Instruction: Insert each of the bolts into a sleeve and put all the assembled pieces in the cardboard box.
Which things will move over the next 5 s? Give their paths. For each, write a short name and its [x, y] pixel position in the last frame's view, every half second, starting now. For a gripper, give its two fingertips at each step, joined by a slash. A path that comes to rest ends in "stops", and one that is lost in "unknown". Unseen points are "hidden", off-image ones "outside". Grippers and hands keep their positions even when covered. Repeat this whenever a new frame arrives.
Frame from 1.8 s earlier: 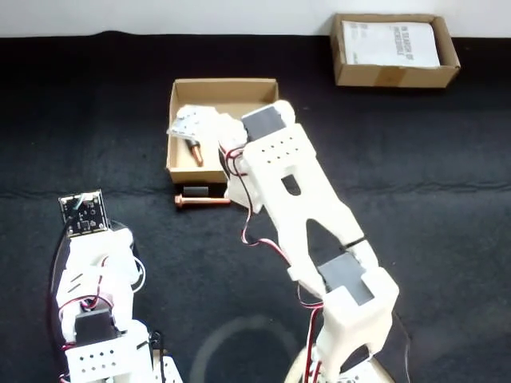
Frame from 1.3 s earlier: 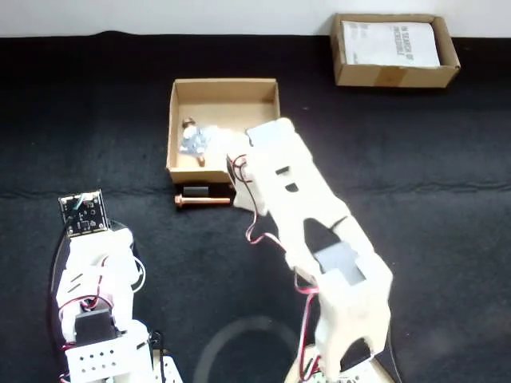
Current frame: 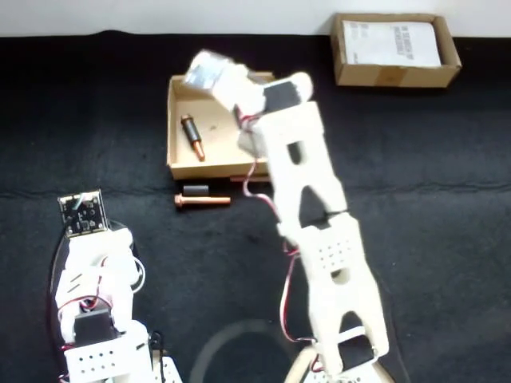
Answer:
black sleeve: hidden hidden hidden [371, 257] [394, 245] [449, 239] hidden hidden hidden hidden hidden
left gripper: [107, 223]/[113, 222] [112, 229]/[117, 228] [117, 235]/[122, 235] [124, 239]/[130, 239] [148, 228]/[154, 230] [200, 204]/[204, 208] [219, 211]/[220, 222] [245, 172]/[244, 187] [260, 171]/[259, 188] [269, 170]/[268, 189] [270, 170]/[268, 191]
right gripper: [252, 140]/[260, 130] [290, 182]/[302, 176] [327, 225]/[345, 222] [360, 255]/[381, 257] [384, 239]/[403, 245] [441, 230]/[457, 239] [467, 259]/[481, 271] [475, 251]/[489, 263] stops

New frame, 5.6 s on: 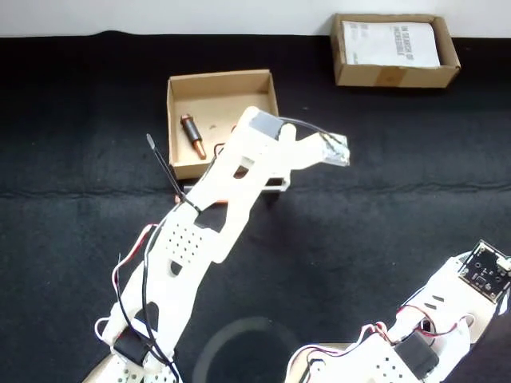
black sleeve: hidden hidden hidden hidden [469, 236] [380, 198] [318, 194] [309, 196] [299, 198] stops
copper bolt: hidden hidden hidden hidden hidden hidden [183, 78] [219, 77] [255, 75] [269, 94] [277, 117]
left gripper: [271, 171]/[268, 193] [269, 165]/[267, 188] [269, 164]/[267, 188] [268, 170]/[268, 179] [253, 128]/[256, 136] [198, 79]/[207, 82] [173, 57]/[185, 55] [209, 60]/[225, 61] [246, 64]/[264, 67] [260, 83]/[279, 88] [269, 106]/[287, 112]
right gripper: [476, 251]/[490, 264] [476, 251]/[490, 264] [476, 251]/[490, 264] [476, 251]/[490, 264] [458, 226]/[478, 239] [369, 189]/[391, 195] [308, 187]/[329, 189] [298, 190]/[319, 190] [288, 192]/[309, 192] stops

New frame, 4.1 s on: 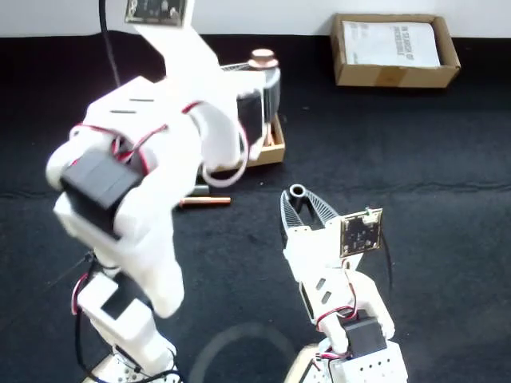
black sleeve: [297, 199] [297, 199] [297, 199] [297, 199] [297, 199] [298, 199] [298, 199] [299, 199] [300, 197] [301, 195] [282, 201]
copper bolt: [263, 75] [271, 98] [279, 122] [288, 141] [294, 147] [300, 153] [304, 155] [304, 163] [303, 177] [302, 190] [282, 202]
left gripper: [253, 65]/[272, 69] [262, 88]/[281, 93] [271, 111]/[289, 117] [281, 129]/[298, 137] [287, 135]/[304, 142] [293, 141]/[309, 149] [298, 143]/[314, 151] [289, 156]/[308, 165] [274, 178]/[297, 189] [258, 200]/[286, 213] [219, 200]/[236, 207]
right gripper: [286, 192]/[307, 192] [286, 192]/[307, 192] [286, 192]/[307, 192] [286, 192]/[307, 192] [287, 192]/[307, 192] [287, 193]/[307, 192] [287, 194]/[308, 193] [288, 193]/[309, 192] [289, 191]/[311, 191] [290, 189]/[312, 190] [270, 197]/[293, 195]

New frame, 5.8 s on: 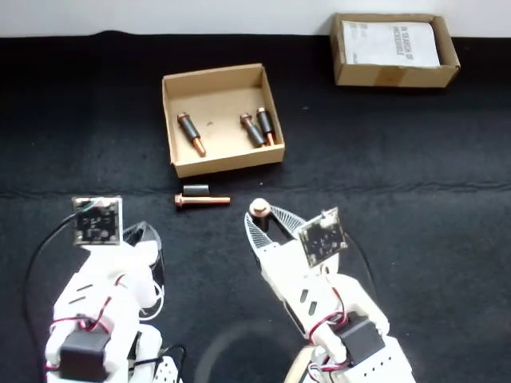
black sleeve: [260, 217] [241, 163] [227, 123] hidden hidden hidden hidden hidden hidden [235, 126] [234, 126]
copper bolt: [260, 218] [241, 163] [223, 113] [216, 92] hidden hidden hidden [230, 113] stops
left gripper: [141, 223]/[147, 224] [126, 229]/[131, 229] [114, 233]/[119, 233] [113, 234]/[118, 234] [113, 234]/[118, 234] [113, 234]/[118, 234] [112, 234]/[118, 234] [109, 235]/[115, 235] [107, 235]/[113, 235] stops
right gripper: [248, 215]/[270, 207] [230, 163]/[251, 156] [214, 117]/[234, 111] [212, 105]/[230, 97] [220, 117]/[237, 109] [221, 123]/[244, 111] [218, 137]/[237, 125] [200, 177]/[212, 160] [200, 191]/[206, 172] [199, 193]/[201, 174] [196, 192]/[198, 175]

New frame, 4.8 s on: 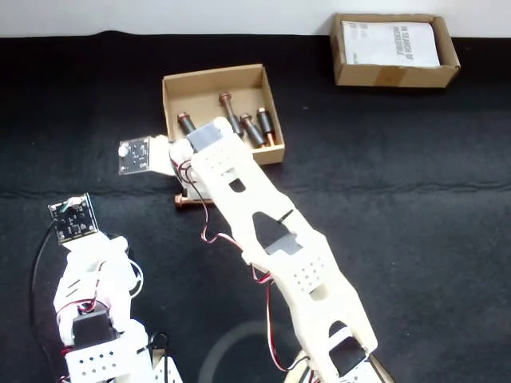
black sleeve: hidden hidden hidden hidden [307, 62] [329, 120] [352, 179] [361, 191] [371, 185] [377, 197] [376, 201]
left gripper: [105, 235]/[110, 235] [105, 235]/[110, 235] [105, 235]/[110, 235] [105, 235]/[110, 235] [104, 234]/[109, 233] [101, 231]/[107, 230] [99, 227]/[105, 227] [117, 215]/[125, 212] [151, 211]/[165, 200] [172, 216]/[187, 202] [179, 218]/[193, 203]
right gripper: [196, 192]/[198, 173] [196, 192]/[198, 178] [196, 191]/[197, 180] [253, 99]/[267, 90] [296, 66]/[318, 60] [318, 120]/[341, 118] [340, 175]/[364, 177] [349, 185]/[373, 188] [358, 177]/[382, 182] [365, 188]/[389, 194] [365, 193]/[388, 199]

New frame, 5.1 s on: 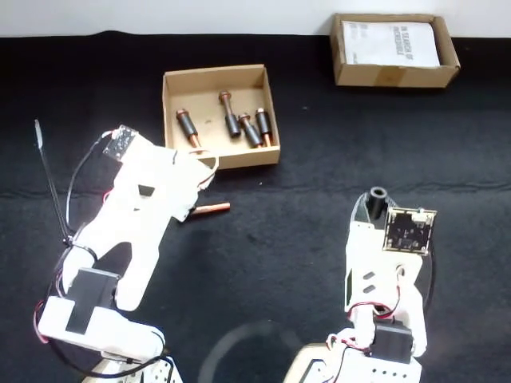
black sleeve: [376, 202] [376, 203] [376, 203] [376, 203] [375, 205] [374, 210] [374, 210] [350, 185] [306, 180] [270, 203] [248, 216]
copper bolt: [202, 210] [202, 211] [203, 214] [203, 214] [202, 216] [199, 223] [215, 224] [216, 207] [190, 160] [184, 161] [180, 162]
left gripper: [180, 218]/[194, 203] [180, 217]/[194, 203] [181, 212]/[196, 199] [184, 221]/[199, 206] [185, 223]/[196, 211] [183, 219]/[189, 212] [206, 212]/[215, 209] [212, 195]/[222, 195] [182, 152]/[197, 154] [167, 152]/[191, 155] [157, 152]/[188, 156]
right gripper: [365, 194]/[388, 199] [365, 195]/[388, 200] [365, 195]/[388, 200] [365, 195]/[388, 200] [364, 197]/[387, 202] [362, 202]/[385, 207] [362, 202]/[385, 207] [337, 177]/[361, 182] [292, 175]/[316, 177] [257, 200]/[280, 198] [236, 215]/[258, 210]

